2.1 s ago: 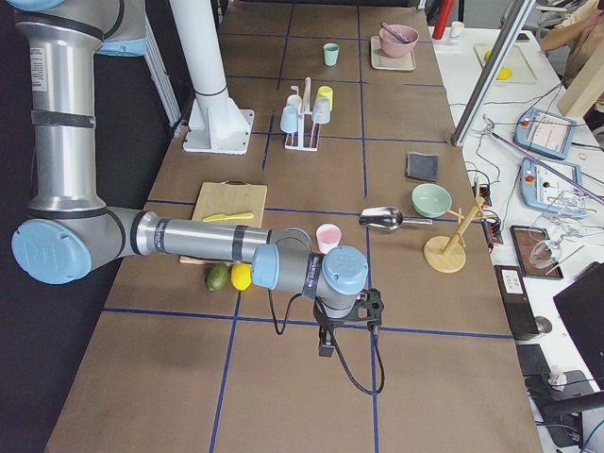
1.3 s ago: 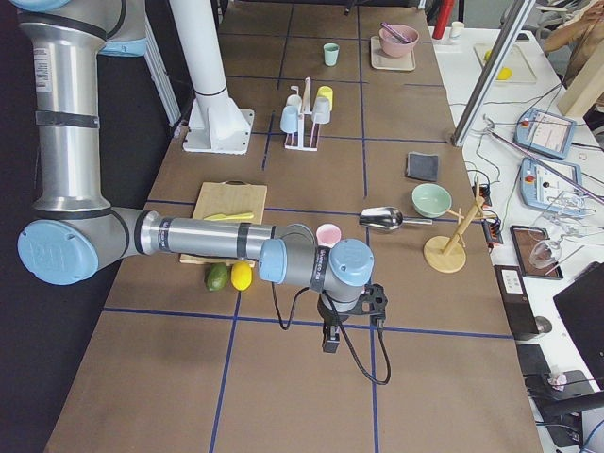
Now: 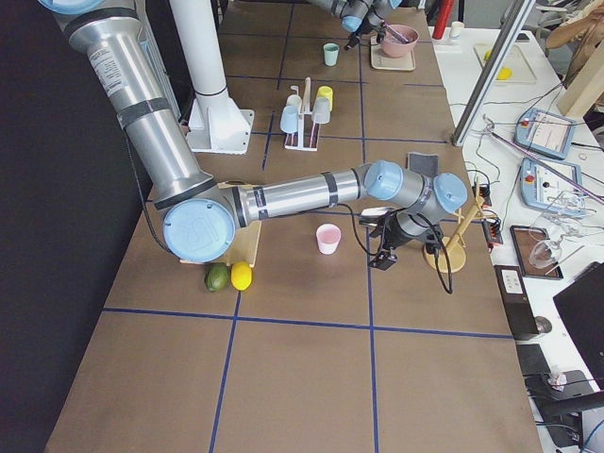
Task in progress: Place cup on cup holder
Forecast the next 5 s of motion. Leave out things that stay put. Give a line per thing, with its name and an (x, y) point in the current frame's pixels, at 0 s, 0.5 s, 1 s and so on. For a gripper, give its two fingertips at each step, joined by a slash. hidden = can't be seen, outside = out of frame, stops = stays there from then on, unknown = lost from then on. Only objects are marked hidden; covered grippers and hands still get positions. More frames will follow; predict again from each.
pink cup: (328, 239) (328, 239) (328, 239) (328, 239) (328, 239) (328, 239) (328, 239) (328, 239) (328, 239) (338, 228) (354, 202)
mint green cup: (331, 54) (331, 54) (331, 54) (331, 54) (331, 54) (331, 54) (331, 53) (333, 51) (345, 44) (356, 41) (360, 47)
robot's left gripper: (347, 40)/(344, 50) (345, 44)/(342, 53) (341, 49)/(339, 58) (337, 49)/(336, 59) (334, 50)/(332, 60) (328, 51)/(327, 62) (326, 49)/(325, 61) (327, 49)/(326, 57) (339, 42)/(337, 48) (355, 40)/(350, 45) (364, 48)/(356, 51)
robot's right gripper: (371, 238)/(370, 266) (366, 228)/(365, 252) (353, 226)/(352, 249) (339, 230)/(338, 253) (331, 234)/(331, 256) (329, 235)/(328, 257) (329, 235)/(329, 257) (328, 235)/(328, 256) (326, 238)/(325, 254) (334, 231)/(333, 247) (356, 203)/(356, 218)

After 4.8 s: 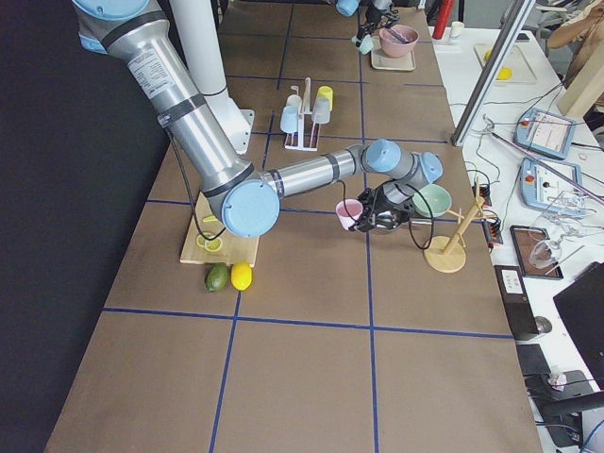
pink cup: (350, 214) (361, 181) (372, 165) (383, 151) (389, 135) (392, 126) hidden hidden hidden hidden hidden
mint green cup: (363, 43) (354, 53) (348, 49) (343, 44) (337, 41) (325, 46) (309, 56) (296, 66) (297, 72) (298, 77) (297, 82)
robot's left gripper: (362, 43)/(356, 48) (356, 56)/(345, 58) (344, 58)/(332, 59) (345, 53)/(331, 54) (342, 47)/(327, 48) (335, 47)/(319, 50) (307, 61)/(292, 63) (303, 72)/(288, 74) (304, 77)/(289, 80) (305, 81)/(290, 84) (305, 83)/(291, 86)
robot's right gripper: (349, 214)/(349, 229) (364, 181)/(365, 196) (369, 158)/(375, 173) (380, 145)/(391, 158) (391, 129)/(405, 140) (385, 107)/(402, 113) (365, 79)/(381, 85) (333, 67)/(349, 72) (312, 77)/(327, 81) (314, 86)/(329, 90) (315, 87)/(331, 90)

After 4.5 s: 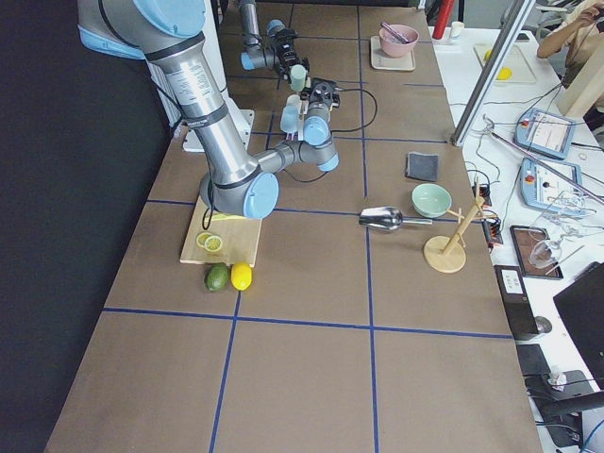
mint green cup: (298, 77) (297, 82) (296, 87) (295, 91) stops
robot's left gripper: (305, 81)/(290, 84) (305, 83)/(291, 86) (306, 81)/(292, 84) (308, 76)/(288, 81) (307, 75)/(287, 79) (305, 59)/(285, 63) (310, 53)/(289, 58) (335, 55)/(316, 65) (356, 51)/(341, 61) (354, 41)/(344, 50) (345, 25)/(338, 34)
robot's right gripper: (314, 86)/(330, 90) (315, 86)/(331, 89) (311, 90)/(327, 92) (308, 94)/(326, 96) (309, 92)/(331, 96) (334, 83)/(357, 88) (359, 81)/(380, 91) (369, 104)/(386, 118) (375, 133)/(387, 149) (376, 154)/(386, 170) (373, 175)/(382, 194)

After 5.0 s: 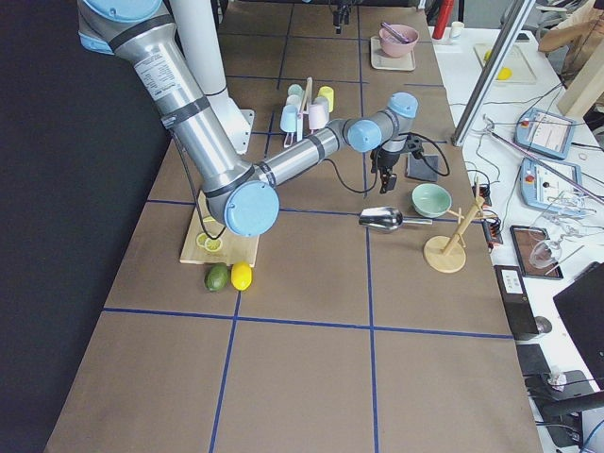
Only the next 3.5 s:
robot's left gripper: (346, 26)/(338, 35) (340, 6)/(335, 15) outside/(332, 2) outside stops
robot's right gripper: (373, 173)/(382, 192) (370, 197)/(376, 219) (359, 218)/(362, 242) (342, 259)/(345, 288) (325, 290)/(327, 323) (322, 299)/(324, 332) stops

